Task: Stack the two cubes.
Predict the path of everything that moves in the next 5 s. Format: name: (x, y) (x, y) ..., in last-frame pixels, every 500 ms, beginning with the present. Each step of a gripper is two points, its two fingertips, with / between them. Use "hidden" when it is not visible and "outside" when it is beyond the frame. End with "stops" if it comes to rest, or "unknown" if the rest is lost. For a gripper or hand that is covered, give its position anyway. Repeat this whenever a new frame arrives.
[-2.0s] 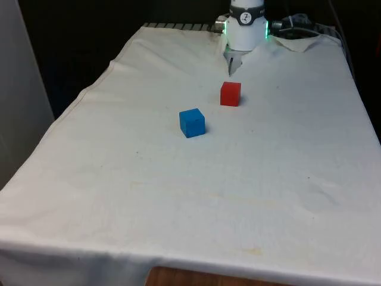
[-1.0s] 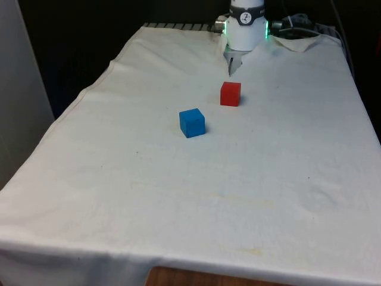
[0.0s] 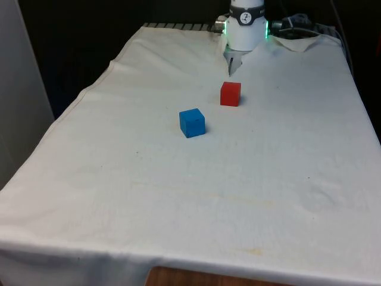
black two-finger gripper: outside (222, 18)/(261, 21) (222, 24)/(260, 26) (221, 31)/(259, 33) (220, 38)/(257, 40) (216, 49)/(252, 50) (211, 64)/(246, 67) (212, 70)/(246, 73) (210, 77)/(244, 80) (207, 85)/(240, 88) (204, 92)/(236, 96)

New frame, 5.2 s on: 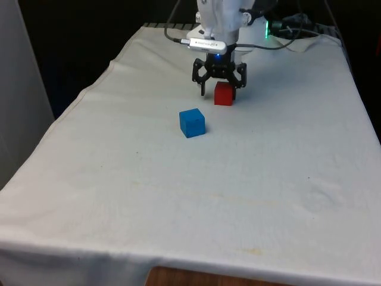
red cube: (224, 94) (220, 94) (217, 89) (217, 77) (218, 66) (217, 64) (216, 62) (215, 60) (209, 68) (204, 77) (197, 87)
black two-finger gripper: (202, 95)/(234, 99) (205, 97)/(230, 100) (207, 95)/(227, 97) (207, 84)/(228, 86) (207, 73)/(229, 75) (206, 71)/(228, 73) (204, 70)/(228, 71) (203, 68)/(227, 70) (198, 77)/(221, 78) (192, 85)/(216, 87) (186, 95)/(209, 98)

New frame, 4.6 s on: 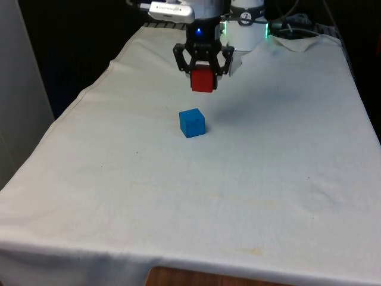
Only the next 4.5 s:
red cube: (202, 79) (196, 90) (189, 101) (188, 102) (189, 104) (191, 106) stops
black two-finger gripper: (191, 87)/(215, 89) (184, 97)/(208, 100) (177, 108)/(201, 111) (176, 109)/(200, 113) (177, 111)/(201, 115) (180, 114)/(204, 117) (178, 112)/(209, 115) (175, 107)/(211, 111) (177, 91)/(216, 93) (179, 76)/(220, 77)

